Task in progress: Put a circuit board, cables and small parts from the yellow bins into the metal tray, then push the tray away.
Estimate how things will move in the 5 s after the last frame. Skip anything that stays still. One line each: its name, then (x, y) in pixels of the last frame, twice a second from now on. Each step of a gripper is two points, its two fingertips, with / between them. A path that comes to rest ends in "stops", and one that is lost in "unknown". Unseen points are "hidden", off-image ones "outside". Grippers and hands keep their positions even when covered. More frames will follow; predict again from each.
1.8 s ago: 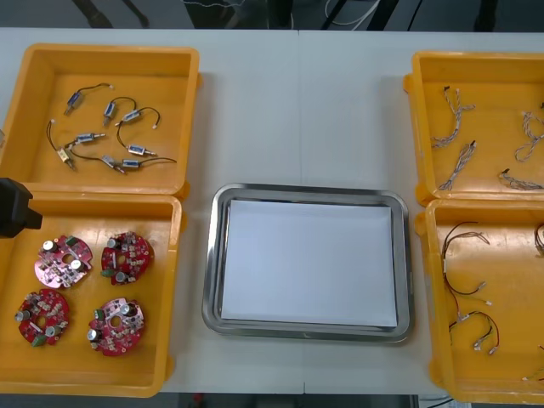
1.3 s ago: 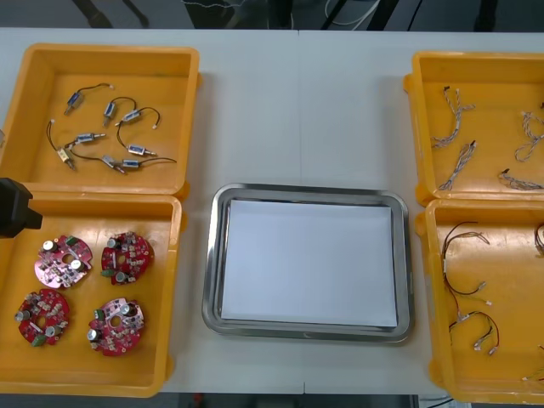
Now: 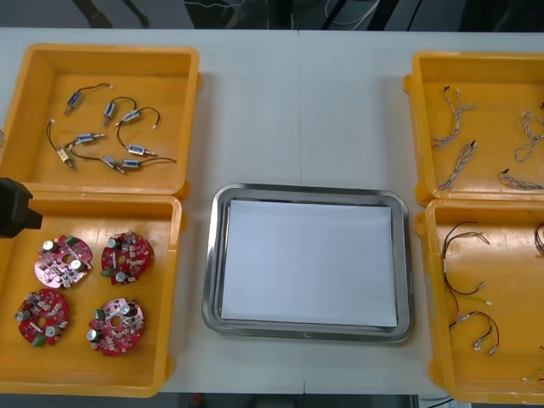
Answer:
robot's left gripper: (37, 224)/(1, 225) (37, 224)/(1, 225) (37, 224)/(1, 225) (37, 224)/(1, 225) (37, 224)/(1, 225) (37, 224)/(1, 225) (37, 224)/(1, 225) (35, 235)/outside (34, 244)/outside (33, 249)/(1, 248) (25, 274)/outside

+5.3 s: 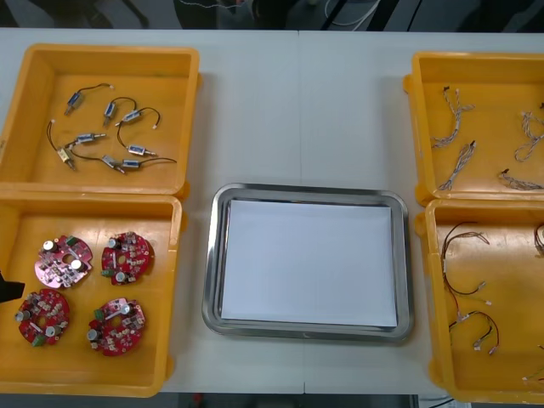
red, black and yellow cable: (541, 365) (541, 365) (541, 365) (541, 365) (541, 365) (541, 365) (541, 359) (542, 351) (542, 341) (542, 331) (542, 320)
robot's left gripper: (20, 290)/outside (19, 300)/outside (24, 315)/outside (28, 333)/(1, 322) (38, 349)/(15, 334) (43, 347)/(21, 330) (51, 345)/(31, 328) (49, 350)/(29, 332) (55, 349)/(36, 331) (47, 341)/(45, 339) (46, 341)/(44, 339)

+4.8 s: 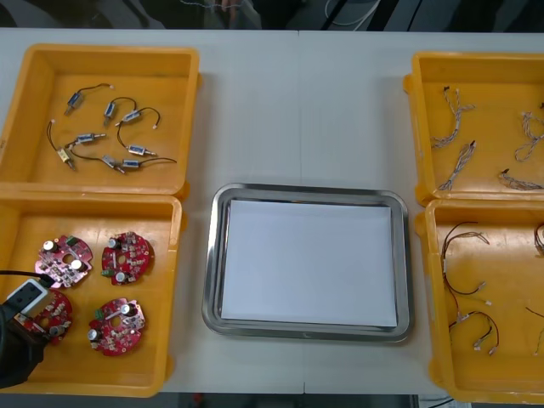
round red circuit board: (46, 317) (40, 318) (24, 292) (27, 271) (58, 218) (116, 196) (173, 203) hidden hidden hidden hidden
red, black and yellow cable: (542, 325) (541, 313) (537, 303) (533, 291) (524, 282) stops
robot's left gripper: (47, 341)/(45, 339) (39, 341)/(37, 339) (20, 314)/(18, 312) (23, 293)/(20, 291) (48, 247)/(45, 245) (113, 226)/(110, 224) (177, 234)/(174, 233) (230, 253)/(227, 252) (251, 285)/(248, 284) (263, 294)/(260, 294) (268, 302)/(265, 302)
robot's right gripper: outside outside (540, 277)/(542, 277) (524, 267)/(532, 269) (512, 263)/(542, 273) (524, 265)/outside (535, 261)/outside (520, 272)/outside (515, 272)/(540, 270) (510, 270)/(535, 268) (511, 273)/(535, 269)

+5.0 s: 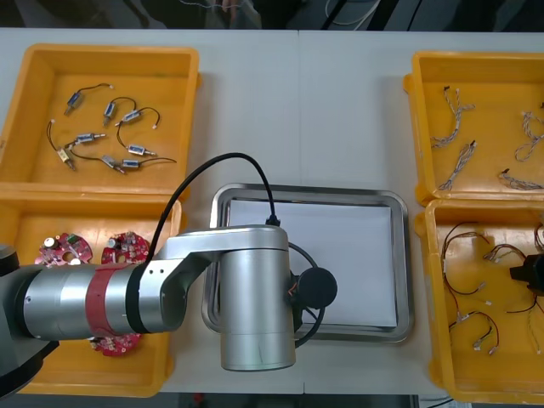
red, black and yellow cable: (524, 282) (524, 282) (524, 282) (527, 276) (523, 267) (500, 266) (477, 266) (444, 263) (404, 258) (375, 263) (363, 275)
robot's left gripper: (268, 302)/(265, 302) (276, 306)/(258, 303) (283, 304)/(254, 300) (272, 267)/(242, 267) (216, 218)/(185, 221) (159, 169)/(126, 176) (103, 136)/(71, 150) (58, 138)/(25, 147) (30, 122)/outside (33, 144)/(1, 153) (53, 158)/(24, 166)
robot's right gripper: (511, 273)/(535, 269) (511, 273)/(536, 268) (519, 271)/(527, 270) (517, 268)/(518, 268) outside outside (498, 251)/(498, 250) (438, 253)/(438, 252) (396, 243)/(396, 242) (371, 241)/(371, 240) (350, 255)/(350, 254)

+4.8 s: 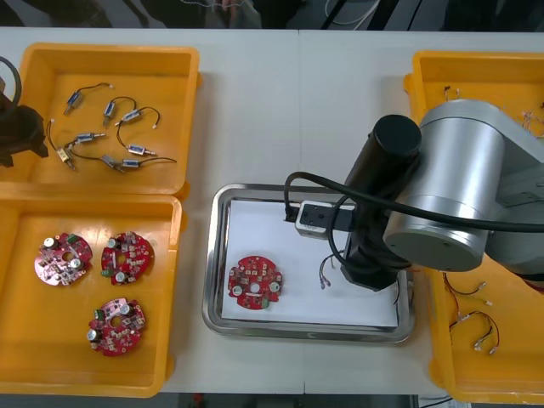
red, black and yellow cable: (367, 273) (358, 279) (351, 282) stops
small metal solenoid with black lead: (62, 151) (62, 151) (62, 151) (62, 151) (63, 151) (65, 151) (66, 151) (67, 151) (70, 137) (86, 120) (167, 127)
robot's left gripper: (45, 156)/(15, 165) (60, 157)/(32, 166) (72, 160)/(45, 169) (77, 159)/(52, 168) (81, 158)/(55, 166) (79, 161)/(54, 170) (76, 163)/(69, 165) (76, 164)/(69, 166) (75, 146)/(67, 148) (89, 129)/(80, 129) (172, 137)/(163, 137)
robot's right gripper: (357, 255)/(357, 254) (342, 264)/(342, 263) (343, 270)/(343, 269) (343, 280)/(351, 253) (337, 278)/(345, 250) (349, 260)/(359, 231) (389, 210)/(407, 183) (474, 167)/(499, 146) (541, 150)/outside outside outside

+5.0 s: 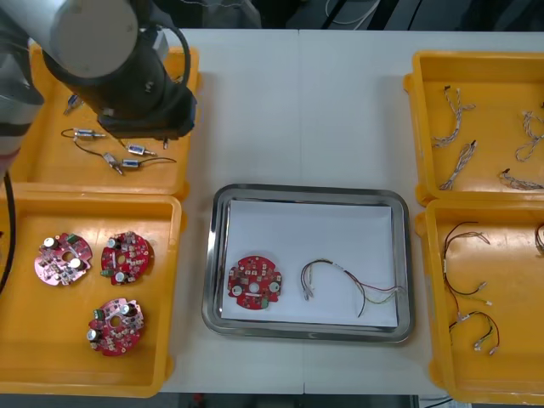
small metal solenoid with black lead: (167, 127) hidden hidden hidden hidden hidden hidden (252, 215) stops
twisted grey-white cable: (523, 182) (523, 182) (523, 182) (523, 182) (523, 182) (523, 182) (522, 183) (518, 183) (512, 175) (509, 163) (507, 155)
robot's left gripper: (172, 137)/(163, 137) (233, 197)/(224, 196) (258, 222)/(250, 223) (258, 225)/(251, 226) (259, 227)/(252, 227) (268, 229)/(241, 229) (273, 222)/(244, 223) (233, 191)/(201, 196) (177, 150)/(147, 163) (128, 136)/(98, 148) (93, 128)/(65, 142)
robot's right gripper: outside outside (525, 136)/outside (500, 155)/(527, 157) (496, 162)/(522, 164) (486, 176)/(510, 178) (499, 177)/(499, 178) (498, 179)/(498, 179) (495, 151)/(496, 151) (496, 135)/(497, 135) (499, 121)/(500, 121)

